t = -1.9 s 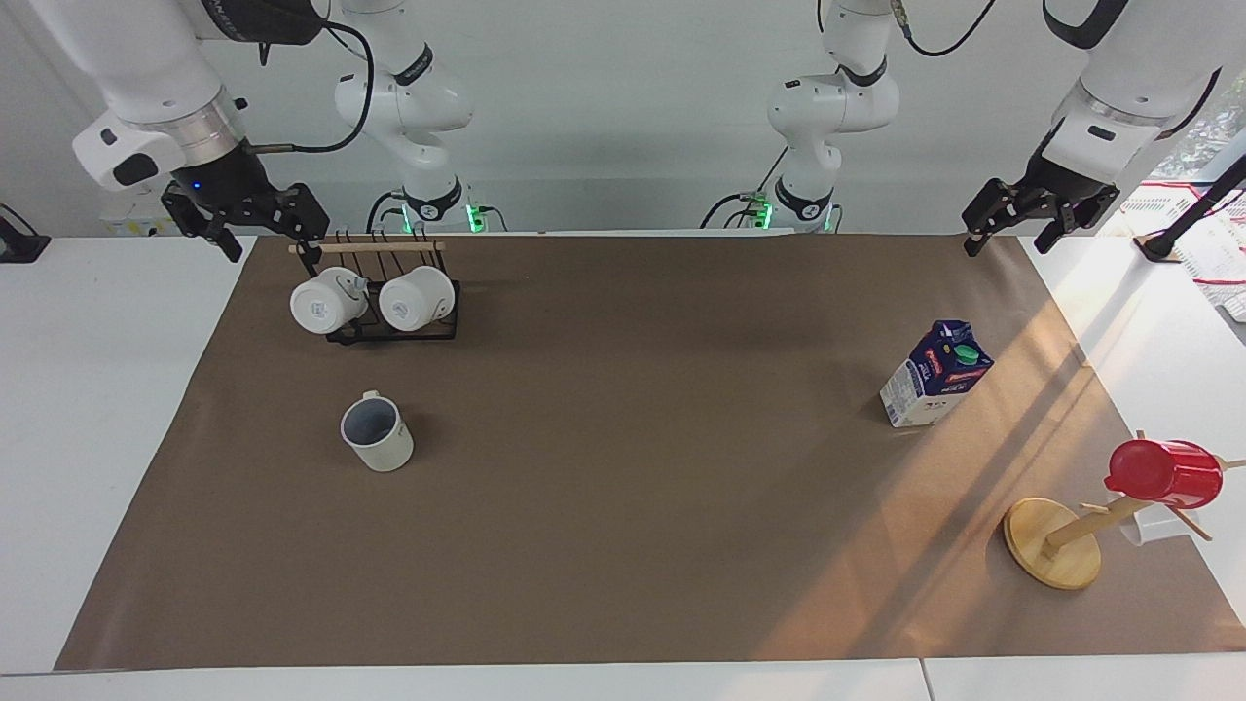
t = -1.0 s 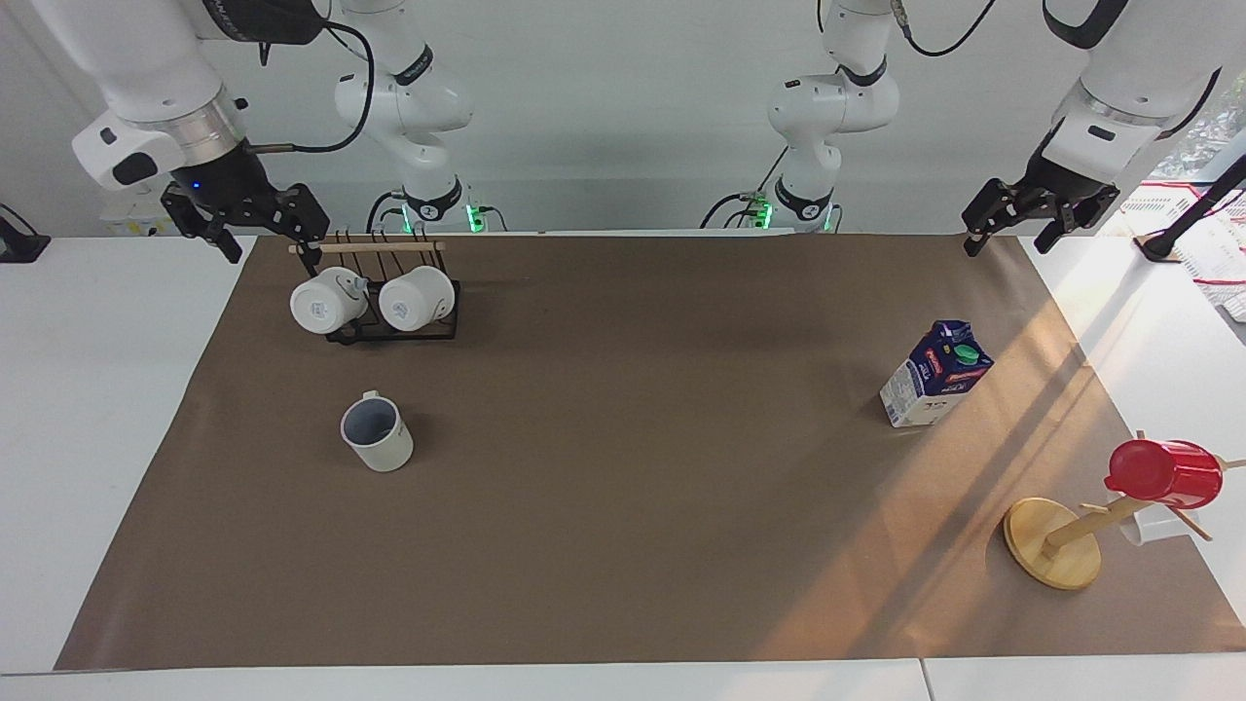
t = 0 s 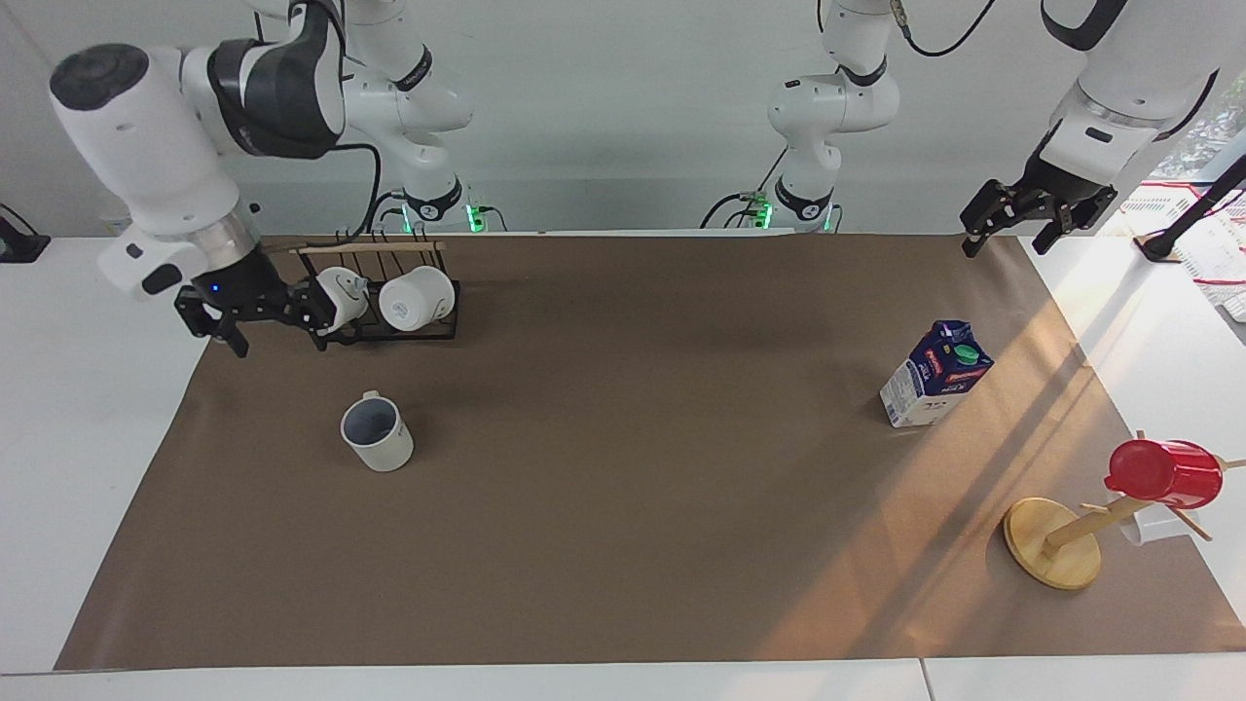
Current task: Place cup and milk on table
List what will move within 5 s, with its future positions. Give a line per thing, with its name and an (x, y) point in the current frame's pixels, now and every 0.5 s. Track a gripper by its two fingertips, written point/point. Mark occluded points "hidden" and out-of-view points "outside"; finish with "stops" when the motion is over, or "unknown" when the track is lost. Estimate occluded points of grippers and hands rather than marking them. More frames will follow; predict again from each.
white mug with dark interior: (378, 430) (378, 430) (378, 430) (378, 430) (392, 428) (479, 415) (583, 410) (592, 413) stops
blue and white milk carton: (934, 378) (934, 378) (934, 378) (934, 378) (934, 378) (937, 379) (951, 382) (937, 370) (826, 376) (734, 389) (688, 398)
robot's left gripper: (973, 252)/(1039, 248) (967, 285)/(1030, 281) (951, 330)/(1010, 325) (941, 359)/(996, 352) (934, 364)/(988, 357) (939, 366)/(988, 360) (968, 360)/(993, 357) (966, 344)/(993, 341) (832, 347)/(859, 344) (714, 367)/(741, 363) (678, 378)/(704, 373)
robot's right gripper: (245, 347)/(320, 341) (283, 436)/(349, 423) (309, 439)/(370, 424) (331, 446)/(361, 438) (349, 437)/(352, 436) (456, 419)/(459, 419) (560, 415)/(563, 415) (571, 419)/(574, 418) (540, 419)/(582, 412) (400, 399)/(467, 403) (292, 322)/(364, 328)

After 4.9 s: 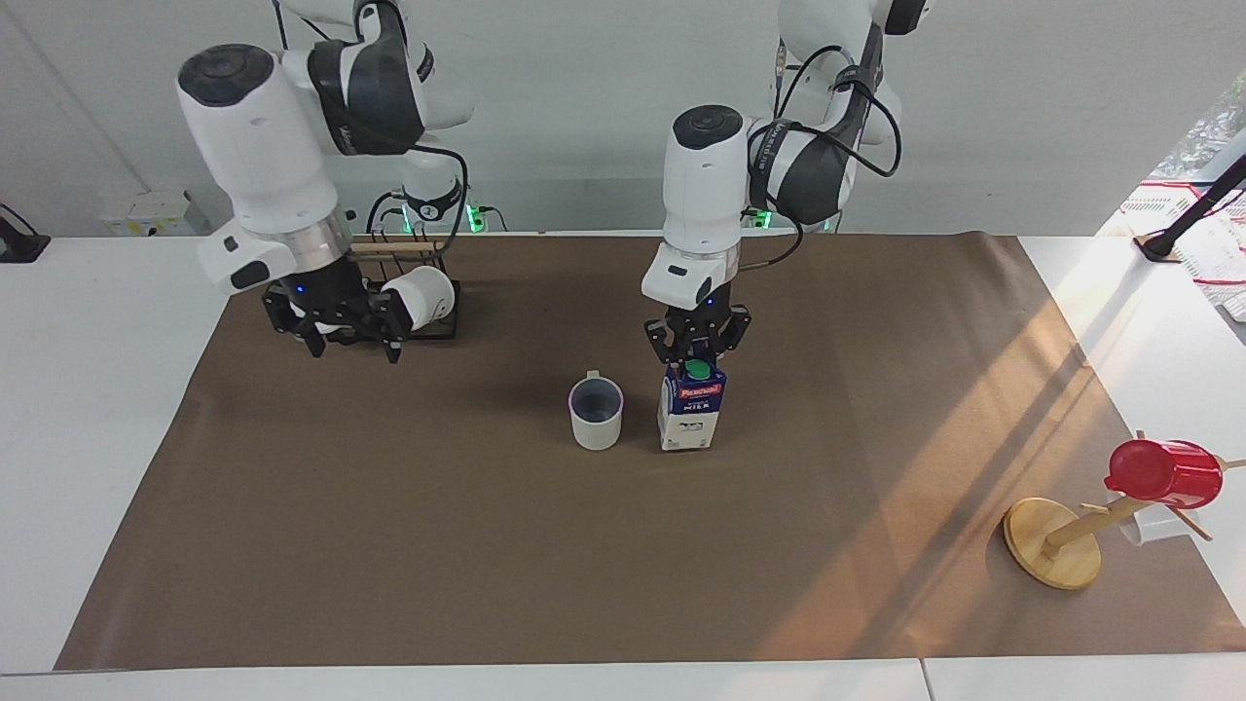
robot's left gripper: (682, 379)/(707, 373) (665, 376)/(691, 371) (658, 375)/(683, 371) (648, 375)/(693, 366) (666, 356)/(726, 344) (793, 334)/(855, 322) (945, 316)/(1009, 308) (1004, 266)/(1068, 259) (987, 262)/(1051, 257) stops
robot's right gripper: (314, 344)/(385, 350) (237, 268)/(308, 277) (247, 261)/(320, 268) stops

